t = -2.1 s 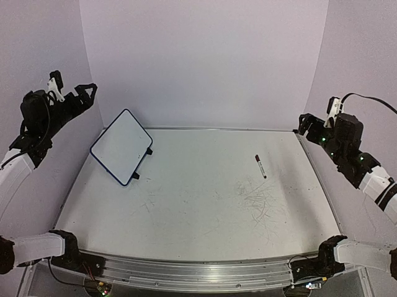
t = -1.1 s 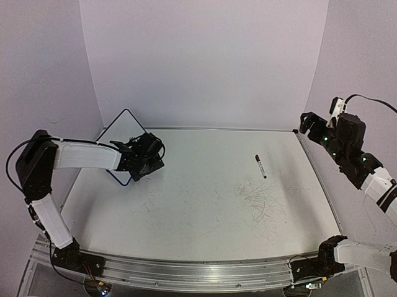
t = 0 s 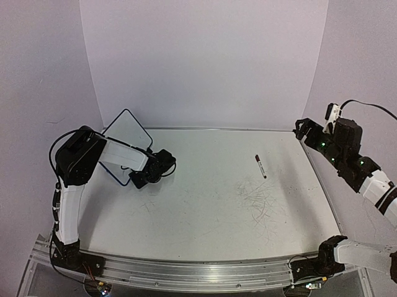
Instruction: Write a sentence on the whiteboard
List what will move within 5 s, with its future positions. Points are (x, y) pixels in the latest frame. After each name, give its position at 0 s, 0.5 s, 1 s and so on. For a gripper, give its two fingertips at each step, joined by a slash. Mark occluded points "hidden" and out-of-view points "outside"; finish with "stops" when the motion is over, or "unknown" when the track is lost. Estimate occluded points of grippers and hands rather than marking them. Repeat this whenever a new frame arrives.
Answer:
blue-framed whiteboard: (122, 147) (122, 147) (122, 147) (122, 147) (122, 147) (122, 147) (123, 147) (130, 149) (152, 154) (175, 159) (190, 166)
left gripper: (136, 178)/(138, 171) (136, 180)/(140, 173) (136, 182)/(141, 175) (134, 181)/(140, 175) (133, 178)/(138, 174) (132, 177)/(135, 174) (130, 177)/(133, 175) (125, 183)/(128, 182) (141, 189)/(141, 187) (158, 193)/(155, 192) (174, 199)/(169, 198)
right gripper: (297, 139)/(300, 137) (296, 139)/(298, 138) (295, 140)/(297, 138) (289, 143)/(292, 142) (287, 146)/(290, 144) (287, 146)/(290, 145) (286, 146)/(289, 145) (284, 147)/(287, 145) (264, 159)/(266, 157) (242, 173)/(243, 170) (242, 173)/(243, 170)

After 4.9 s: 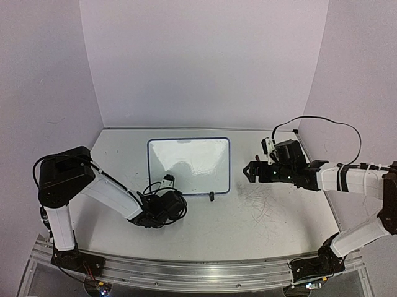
blue-framed whiteboard: (189, 166) (192, 168) (191, 168) (191, 168) (191, 168) (191, 168) (191, 168) (193, 168) (201, 172) stops
left gripper: (171, 198)/(168, 197) (181, 201)/(171, 200) (182, 196)/(178, 192) (168, 173)/(165, 170) (161, 165)/(158, 162) (157, 160)/(154, 158) (154, 157)/(151, 154) (154, 156)/(152, 153) (160, 157)/(158, 155) (161, 152)/(159, 149) (164, 148)/(162, 145)
right gripper: (243, 172)/(244, 169) (237, 176)/(239, 173) (214, 200)/(215, 195) (212, 202)/(215, 196) (217, 202)/(220, 196) (216, 201)/(220, 196) (212, 198)/(216, 195) (214, 197)/(217, 195) (225, 201)/(229, 199) (245, 172)/(248, 169) (262, 158)/(265, 155)

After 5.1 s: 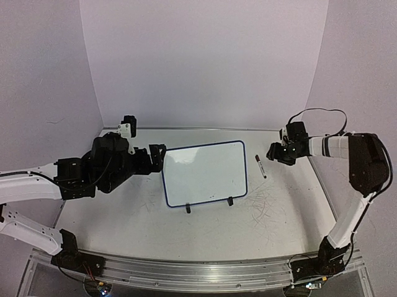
white marker pen: (261, 167) (261, 167) (261, 167) (261, 165) (243, 141) (215, 172) (210, 178) (210, 178) (208, 164) (205, 147) (203, 131)
red marker cap: (257, 158) (257, 158) (257, 158) hidden (233, 125) (200, 163) (196, 170) (195, 171) (189, 158) (182, 144) (175, 130)
left gripper: (166, 148)/(163, 145) (168, 149)/(165, 146) (169, 150)/(166, 147) (171, 149)/(169, 146) (185, 147)/(184, 144) (194, 160)/(193, 156) (199, 173)/(199, 169) (201, 174)/(201, 171) (196, 161)/(195, 157) (189, 145)/(188, 142) (182, 130)/(181, 126)
right gripper: (267, 157)/(270, 154) (257, 164)/(263, 161) (259, 165)/(263, 164) (259, 163)/(262, 162) (241, 144)/(243, 141) (213, 174)/(215, 171) (209, 180)/(210, 177) (208, 181)/(210, 177) (210, 166)/(212, 162) (213, 149)/(215, 145) (216, 132)/(218, 128)

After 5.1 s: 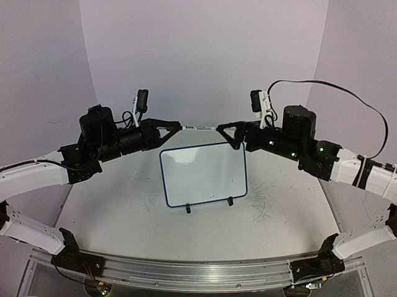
white marker pen: (202, 129) (201, 127) (205, 130) (206, 131) (206, 131) (223, 131) (252, 130) (264, 129) (271, 128) stops
red marker cap: (174, 128) (177, 128) (182, 130) (183, 131) (183, 131) (170, 127) (149, 121) hidden hidden hidden hidden
left gripper: (181, 128)/(180, 124) (184, 127)/(183, 124) (189, 130)/(188, 127) (190, 131)/(189, 127) (190, 131)/(189, 127) (178, 127)/(176, 123) (156, 119)/(154, 116) (145, 142)/(143, 139) (137, 179)/(136, 176) (138, 198)/(136, 195) (143, 201)/(140, 198)
right gripper: (216, 129)/(218, 126) (206, 127)/(207, 124) (205, 127)/(205, 123) (204, 129)/(205, 124) (204, 131)/(204, 127) (221, 131)/(222, 128) (251, 130)/(252, 127) (263, 130)/(264, 126) (269, 129)/(271, 126) stops

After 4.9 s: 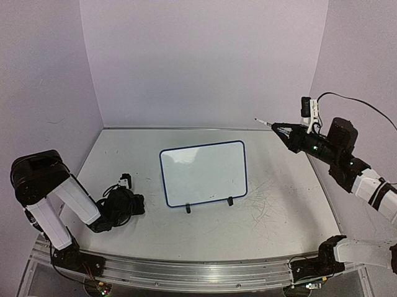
white marker pen: (274, 126) (272, 131) (272, 134) (275, 129) (275, 122) (214, 137) (197, 145) (192, 151) (187, 157) (185, 161) (186, 161)
left gripper: (143, 202)/(140, 199) (144, 198)/(140, 195) (144, 192)/(140, 187) (140, 167)/(136, 164) (141, 153)/(138, 150) (144, 154)/(143, 151) (151, 158)/(150, 155) (159, 162)/(158, 159) (167, 166)/(166, 163) (171, 168)/(170, 165) (172, 168)/(171, 165)
right gripper: (271, 127)/(273, 124) (270, 131)/(272, 128) (270, 134)/(272, 131) (273, 131)/(275, 127) (273, 123)/(275, 121) (212, 138)/(214, 135) (195, 146)/(197, 143) (189, 152)/(191, 149) (184, 158)/(186, 155) (182, 161)/(184, 158) (183, 162)/(185, 159)

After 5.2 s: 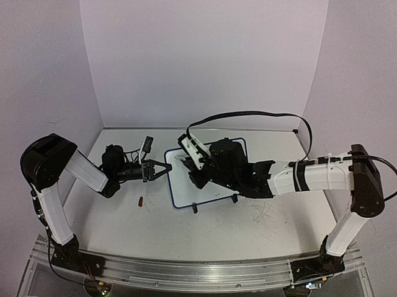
white marker pen: (187, 161) (187, 160) (188, 160) (188, 161) (185, 162) (182, 163) (182, 163) (183, 165) (186, 167) (188, 168) (190, 170)
right gripper: (183, 162)/(185, 159) (184, 161)/(185, 158) (184, 160)/(185, 157) (183, 161)/(185, 158) (181, 162)/(183, 159) (179, 163)/(181, 160) (179, 163)/(181, 160) (180, 165)/(182, 162) (182, 167)/(184, 164) (185, 168)/(186, 165) (186, 170)/(188, 166)

